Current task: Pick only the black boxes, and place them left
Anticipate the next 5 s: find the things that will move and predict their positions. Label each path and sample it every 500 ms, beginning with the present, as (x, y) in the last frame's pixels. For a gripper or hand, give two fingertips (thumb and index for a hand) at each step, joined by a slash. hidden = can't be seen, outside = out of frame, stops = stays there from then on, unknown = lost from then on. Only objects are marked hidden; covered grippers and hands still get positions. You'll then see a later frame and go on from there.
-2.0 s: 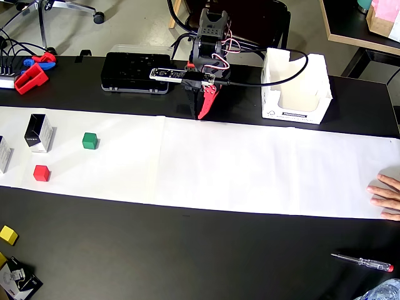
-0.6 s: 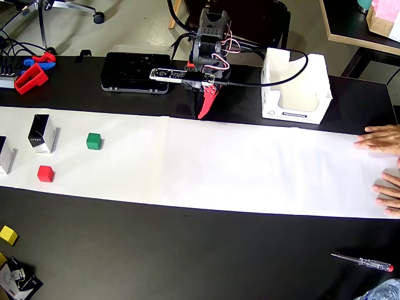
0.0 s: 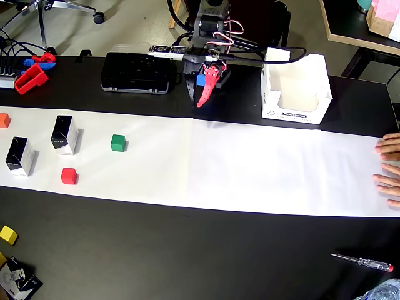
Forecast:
black and white box: (64, 135) (84, 137) (94, 138) (105, 139) (115, 140) (135, 132) (192, 108) (237, 90) (283, 72) (307, 77) (310, 84)
black and white box: (20, 156) (38, 159) (48, 160) (58, 161) (67, 162) (75, 163) (90, 165) (110, 166) (130, 167) (149, 168) (169, 169)
black and white box with torn patch: hidden hidden hidden hidden (4, 161) (10, 162) (23, 164) (40, 165) (57, 167) (74, 168) (93, 169)
green cube: (118, 143) (138, 146) (149, 146) (161, 147) (170, 148) (179, 149) (195, 150) (214, 151) (234, 152) (252, 153) (271, 154)
red cube: (69, 176) (89, 179) (100, 180) (111, 181) (121, 182) (130, 183) (147, 185) (167, 186) (188, 187) (208, 188) (228, 189)
orange cube: (3, 120) (18, 122) (27, 123) (36, 123) (44, 124) (51, 124) (64, 126) (81, 127) (98, 127) (115, 128) (133, 129)
hand on the left: (399, 155)/(381, 165) (399, 160)/(390, 171) (399, 160)/(387, 171) (399, 160)/(383, 171) (399, 160)/(384, 171) (399, 161)/(390, 171) (399, 162)/(399, 172) (397, 162)/(393, 172) (395, 161)/(387, 172) outside (397, 156)/(371, 166)
hand on the right: (399, 169)/(381, 157) (399, 170)/(370, 156) (399, 171)/(378, 158) (399, 173)/(386, 161) (399, 173)/(392, 161) (398, 171)/(387, 158) (391, 169)/(358, 157) (390, 168)/(359, 155) (389, 167)/(360, 153) (396, 168)/(368, 151) (398, 165)/(373, 146)
gripper: (196, 110)/(196, 110) (186, 106)/(224, 113) (118, 95)/(163, 114) (104, 118)/(148, 134) (102, 141)/(144, 152) (122, 143)/(135, 144) (191, 124)/(205, 127) (267, 95)/(281, 94) (285, 76)/(298, 75) (298, 84)/(324, 85) (295, 88)/(333, 77)

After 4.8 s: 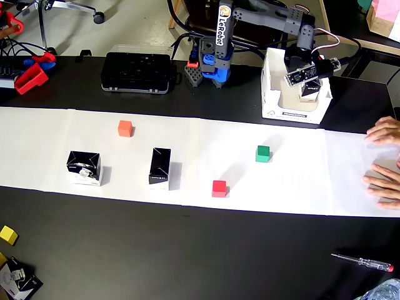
black and white box: (160, 169) (183, 170) (204, 172) (221, 174) (240, 150) (264, 110) (288, 69) (293, 65) (290, 79) (290, 83) (290, 83)
black and white box with torn patch: (84, 168) (106, 169) (126, 172) (141, 173) (157, 175) (173, 176) (189, 178) (203, 179) (212, 180) (219, 181) (226, 182)
green cube: (262, 154) (283, 155) (301, 157) (315, 158) (328, 160) (340, 161) (353, 163) (364, 164) (371, 165) (375, 165) (381, 166)
red cube: (219, 189) (241, 190) (261, 191) (277, 193) (291, 194) (305, 196) (319, 197) (331, 198) (339, 198) (345, 199) (351, 200)
orange cube: (125, 129) (145, 130) (164, 131) (179, 133) (193, 134) (207, 135) (222, 137) (234, 138) (242, 139) (248, 140) (254, 140)
hand on the left: (398, 156)/(371, 166) (396, 155)/(371, 165) (393, 159)/(378, 170) (395, 158)/(377, 170) (397, 158)/(377, 168) (398, 160)/(385, 171) (399, 163)/(393, 173) (399, 164)/(382, 173) (399, 164)/(377, 172) (399, 165)/(380, 176) (399, 169)/(382, 180)
hand on the right: (398, 164)/(373, 143) (399, 166)/(374, 151) (395, 165)/(365, 151) (394, 166)/(366, 150) (394, 166)/(367, 150) (391, 161)/(363, 148) (389, 156)/(358, 146) (392, 156)/(362, 146) (398, 159)/(369, 147) (399, 161)/(373, 148) (399, 162)/(378, 148)
gripper: (296, 85)/(330, 80) (261, 106)/(305, 99) (191, 124)/(238, 129) (186, 168)/(232, 176) (226, 190)/(241, 192) (274, 138)/(289, 138) (301, 70)/(315, 67) (287, 66)/(300, 68) (284, 73)/(314, 80) (287, 75)/(320, 72) (272, 104)/(307, 112)

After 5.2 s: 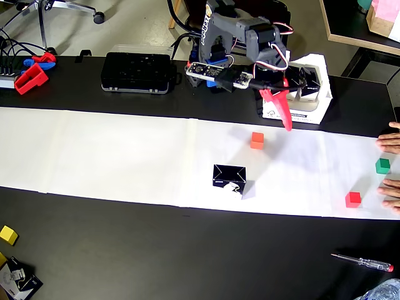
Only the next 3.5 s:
black and white box with torn patch: (229, 182) (238, 182) (246, 182) (281, 120) (317, 58) (305, 59) (294, 61) (282, 63)
green cube: (383, 166) (389, 167) (393, 167) (396, 169) (399, 170) hidden hidden hidden
red cube: (353, 200) (360, 201) (366, 201) (370, 202) (374, 202) hidden hidden hidden
orange cube: (257, 141) (265, 142) (271, 142) (276, 143) (281, 143) stops
hand on the left: (399, 170)/(383, 181) (399, 172)/(389, 182) (399, 173)/(394, 183) outside outside outside outside outside
hand on the right: (399, 163)/(380, 149) (399, 164)/(386, 149) (399, 164)/(392, 151) (397, 171)/(392, 158) (394, 178)/(393, 166) (395, 167)/(393, 156) (396, 156)/(393, 146) (398, 144)/(393, 136)
gripper: (260, 119)/(287, 136) (233, 151)/(245, 180) (226, 175)/(231, 206) (247, 170)/(254, 181) (316, 82)/(332, 78) (292, 67)/(307, 64) (300, 70)/(324, 48) (242, 95)/(243, 94)

